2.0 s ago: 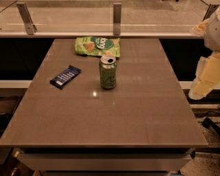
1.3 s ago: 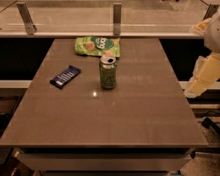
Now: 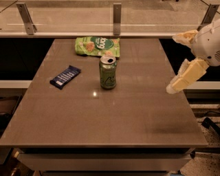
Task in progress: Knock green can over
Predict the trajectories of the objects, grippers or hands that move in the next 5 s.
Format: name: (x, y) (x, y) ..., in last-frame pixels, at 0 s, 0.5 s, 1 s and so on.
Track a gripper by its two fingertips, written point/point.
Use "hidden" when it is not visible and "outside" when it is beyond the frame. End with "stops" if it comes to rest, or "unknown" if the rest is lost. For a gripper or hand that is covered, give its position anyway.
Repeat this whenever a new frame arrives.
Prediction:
robot gripper: (169, 90)/(174, 37) (163, 89)/(170, 39) (157, 89)/(167, 41) (146, 88)/(159, 43) (134, 91)/(149, 47) (125, 94)/(141, 52) (119, 94)/(135, 54) (115, 91)/(131, 53) (110, 87)/(126, 52) (108, 87)/(123, 53) (105, 82)/(117, 56)

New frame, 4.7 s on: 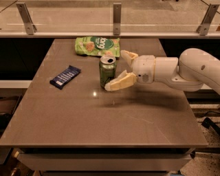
green can: (108, 73) (108, 73) (107, 72) (107, 72) (107, 71) (109, 69) (113, 67) (118, 66) (122, 66) (126, 67) (128, 69)
robot gripper: (107, 87)/(122, 53) (105, 79)/(115, 58) (103, 75)/(112, 60) (103, 74)/(111, 60) (103, 73)/(111, 59) (104, 71)/(113, 57) (108, 69)/(116, 55) (111, 68)/(119, 55) (114, 68)/(122, 55) (116, 68)/(124, 55) (117, 71)/(124, 58)

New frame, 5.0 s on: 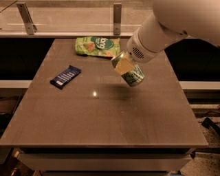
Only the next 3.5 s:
green can: (128, 69) (130, 73) (131, 76) (129, 78) (126, 79) stops
robot gripper: (117, 71)/(124, 58) (118, 75)/(126, 63) (120, 78)/(128, 66) (118, 81)/(125, 68) (116, 83)/(123, 70) stops

